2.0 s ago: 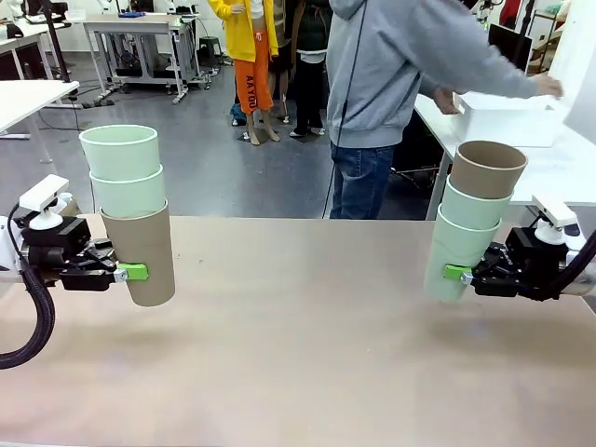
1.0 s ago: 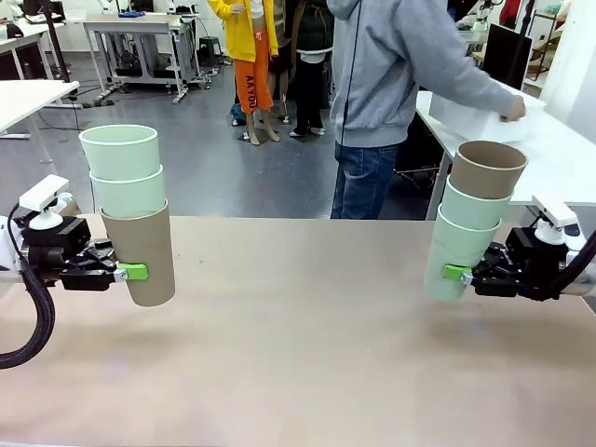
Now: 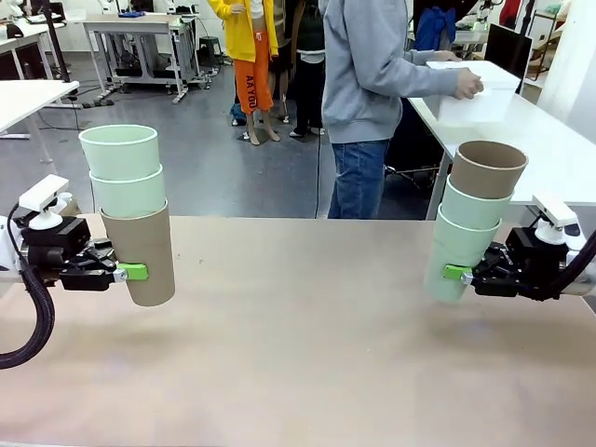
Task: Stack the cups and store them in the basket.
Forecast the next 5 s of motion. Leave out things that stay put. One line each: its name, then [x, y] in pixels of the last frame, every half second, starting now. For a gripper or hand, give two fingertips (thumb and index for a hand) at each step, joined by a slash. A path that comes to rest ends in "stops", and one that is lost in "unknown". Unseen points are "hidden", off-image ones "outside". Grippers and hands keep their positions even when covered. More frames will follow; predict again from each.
white plastic basket: [470, 93] [463, 103] [395, 142] [336, 163] [308, 185] [302, 237] [300, 259] [302, 256] [302, 260] stops
hand on the left: [479, 79]/[481, 91] [456, 87]/[461, 102] [331, 115]/[336, 135] [257, 127]/[263, 143] [223, 146]/[228, 160] [210, 197]/[216, 209] [199, 216]/[210, 226] [202, 216]/[211, 227] [203, 218]/[212, 228] [204, 220]/[212, 229] [207, 212]/[213, 222]
hand on the right: [460, 60]/[454, 68] [479, 67]/[473, 81] [447, 99]/[440, 115] [412, 126]/[404, 141] [396, 151]/[389, 165] [399, 201]/[392, 215] [405, 225]/[395, 237] [404, 220]/[396, 231] [406, 229]/[397, 239] [407, 238]/[397, 247] [409, 246]/[397, 255]

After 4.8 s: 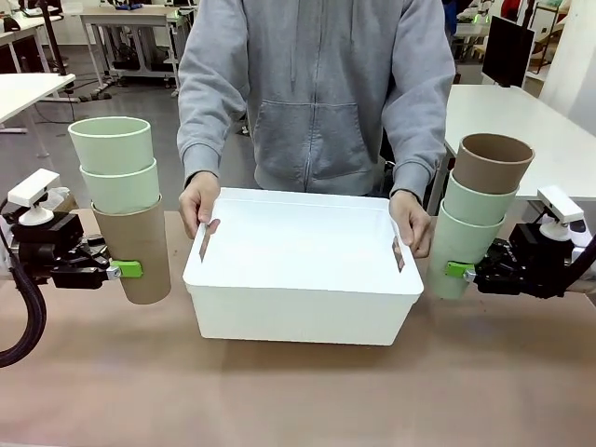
white plastic basket: [303, 266] [302, 260] [301, 253] [303, 250] [305, 249] [304, 249] [304, 249] [304, 249] [306, 250] [307, 250] [313, 248]
brown cup: [486, 184] [485, 179] [484, 174] [465, 108] [365, 119] [307, 166] [294, 209] [289, 234] [291, 248] [292, 261] [298, 267]
light green cup: [474, 218] [474, 213] [474, 209] [462, 153] [382, 156] [332, 190] [323, 227] [320, 249] [320, 260] [321, 272] [327, 275]
light green cup: [463, 250] [463, 246] [464, 241] [461, 194] [400, 195] [359, 214] [354, 245] [352, 264] [352, 273] [352, 283] [358, 284]
hand on the left: [204, 222]/[212, 230] [210, 199]/[214, 210] [217, 176]/[216, 190] [218, 173]/[217, 187] [221, 172]/[219, 186] [221, 172]/[219, 186] [220, 172]/[218, 186] [221, 173]/[219, 187] [223, 177]/[220, 190] [225, 180]/[221, 193] [222, 188]/[222, 199]
hand on the right: [408, 243]/[398, 252] [410, 251]/[396, 258] [412, 259]/[395, 264] [415, 256]/[398, 260] [417, 254]/[400, 259] [416, 254]/[400, 261] [416, 255]/[400, 264] [416, 256]/[400, 265] [416, 257]/[400, 266] [416, 258]/[400, 267] [424, 247]/[409, 255]
robot's right gripper: [433, 238]/[444, 265] [433, 238]/[444, 265] [435, 234]/[445, 261] [444, 178]/[450, 202] [386, 191]/[382, 219] [349, 210]/[342, 238] [342, 240]/[335, 269] [341, 270]/[336, 302] [340, 276]/[335, 308] [341, 269]/[335, 307] [362, 238]/[356, 274]

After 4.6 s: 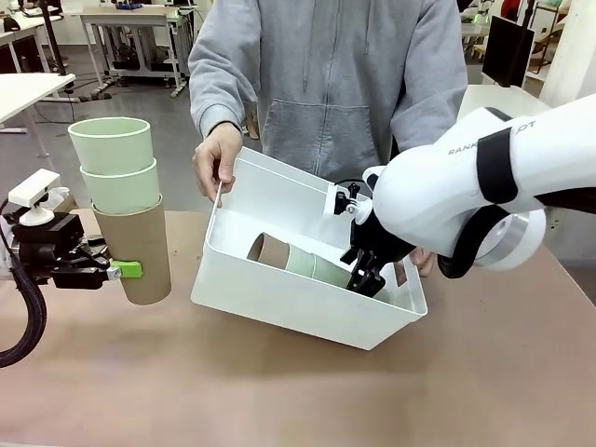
white plastic basket: [307, 250] [314, 248] [321, 245] [326, 243] [329, 242] [330, 242] [330, 244] [329, 246] [326, 248] [323, 248] [320, 246]
brown cup: [135, 250] [135, 250] [135, 250] [135, 250] [135, 250] [135, 243] [134, 209] [133, 174] [203, 168] [242, 203] [273, 215]
light green cup: [126, 214] [126, 214] [126, 214] [126, 214] [126, 214] [126, 206] [130, 165] [134, 124] [230, 125] [277, 180] [307, 199]
light green cup: [117, 173] [117, 173] [117, 173] [117, 173] [117, 173] [119, 164] [128, 120] [136, 76] [254, 88] [306, 161] [336, 186]
brown cup: [292, 264] [299, 268] [305, 273] [303, 279] [286, 287] [273, 295] [272, 296] [271, 298] [268, 300] [264, 299] [264, 296]
light green cup: [321, 274] [328, 276] [336, 277] [333, 280] [314, 285] [300, 289] [299, 291] [298, 292] [296, 293] [292, 292] [291, 290]
light green cup: [352, 285] [360, 284] [367, 282] [368, 280] [360, 278] [353, 277] [353, 279] [353, 281] [351, 283] [347, 283] [345, 280]
hand on the left: [225, 181]/[222, 194] [222, 190]/[222, 200] [218, 199]/[223, 206] [216, 211]/[225, 216] [217, 227]/[228, 231] [217, 240]/[230, 243] [215, 242]/[229, 244] [214, 243]/[227, 246] [211, 244]/[225, 247] [209, 244]/[222, 249] [207, 241]/[220, 247]
hand on the right: [416, 258]/[399, 267] [426, 244]/[411, 251] [436, 230]/[422, 236] [439, 214]/[429, 220] [432, 194]/[428, 205] [427, 178]/[428, 193] [427, 180]/[428, 196] [427, 182]/[428, 198] [426, 185]/[427, 201] [424, 186]/[425, 202] [420, 183]/[421, 199]
robot's left gripper: [141, 268]/[160, 241] [141, 268]/[160, 241] [141, 268]/[160, 241] [141, 268]/[160, 241] [141, 268]/[160, 241] [141, 268]/[160, 241] [141, 269]/[160, 241] [127, 202]/[144, 175] [206, 191]/[207, 164] [245, 228]/[243, 199] [276, 241]/[272, 214]
robot's right gripper: [342, 267]/[336, 304] [373, 228]/[368, 264] [479, 152]/[488, 179] [535, 116]/[555, 135] [535, 123]/[555, 142] stops

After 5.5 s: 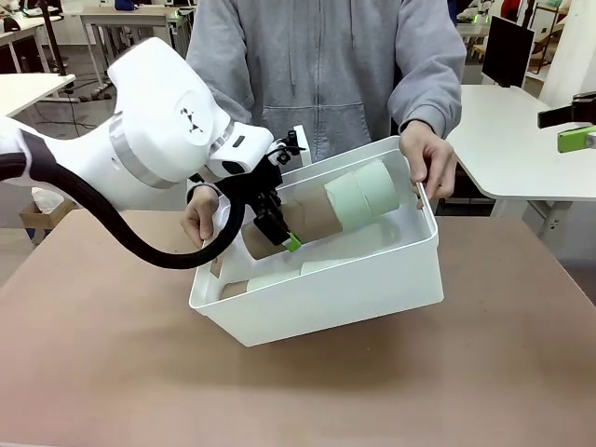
white plastic basket: [319, 243] [318, 239] [315, 238] [316, 238] [316, 238] [317, 230] [318, 220] [322, 207] [337, 183] [353, 160] [406, 133]
brown cup: [292, 223] [303, 230] [297, 237] [280, 248] [274, 250] [272, 237] [269, 221] [270, 204] [291, 183] [311, 162] [384, 136]
light green cup: [323, 208] [332, 215] [325, 224] [308, 237] [301, 242] [299, 231] [298, 218] [300, 202] [316, 180] [332, 157] [395, 131]
light green cup: [350, 196] [358, 205] [351, 215] [334, 228] [329, 233] [328, 225] [327, 214] [329, 201] [340, 177] [351, 154] [407, 127]
hand on the left: [206, 238]/[217, 250] [207, 235]/[220, 239] [206, 235]/[220, 237] [208, 235]/[221, 237] [209, 230]/[222, 234] [209, 208]/[220, 216] [209, 183]/[219, 194] [214, 159]/[222, 175] [239, 145]/[245, 163] [264, 131]/[267, 151] [354, 115]/[361, 133]
hand on the right: [417, 180]/[418, 196] [413, 175]/[413, 190] [409, 176]/[409, 191] [409, 177]/[409, 191] [410, 178]/[411, 193] [418, 176]/[416, 191] [427, 173]/[421, 189] [433, 166]/[424, 182] [426, 142]/[418, 158] [419, 119]/[412, 134] [447, 88]/[437, 102]
robot's left gripper: [294, 246]/[289, 220] [306, 254]/[300, 228] [309, 255]/[303, 228] [307, 243]/[300, 215] [261, 198]/[264, 171] [114, 129]/[135, 108] [41, 134]/[70, 109] [46, 133]/[74, 108] stops

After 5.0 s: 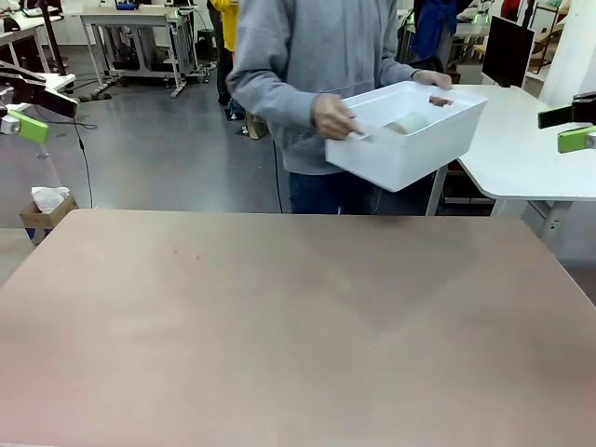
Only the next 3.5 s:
white plastic basket: [406, 133] [459, 102] [492, 96] [503, 104] [508, 113] stops
brown cup: [384, 136] [453, 101] [495, 104] [509, 115] [515, 126] stops
light green cup: [395, 131] [455, 98] [492, 102] [505, 113] [510, 123] stops
light green cup: [407, 127] [458, 95] [488, 99] [500, 110] [506, 120] stops
hand on the left: [354, 115]/[361, 133] [447, 92]/[453, 105] [501, 88]/[504, 98] [519, 96]/[522, 108] [499, 117]/[502, 130] [389, 164]/[386, 175] [392, 164]/[388, 176] [394, 165]/[390, 176]
hand on the right: [447, 88]/[437, 102] [472, 59]/[469, 72] [477, 60]/[474, 72] [484, 68]/[479, 77] [490, 76]/[482, 82] outside outside outside

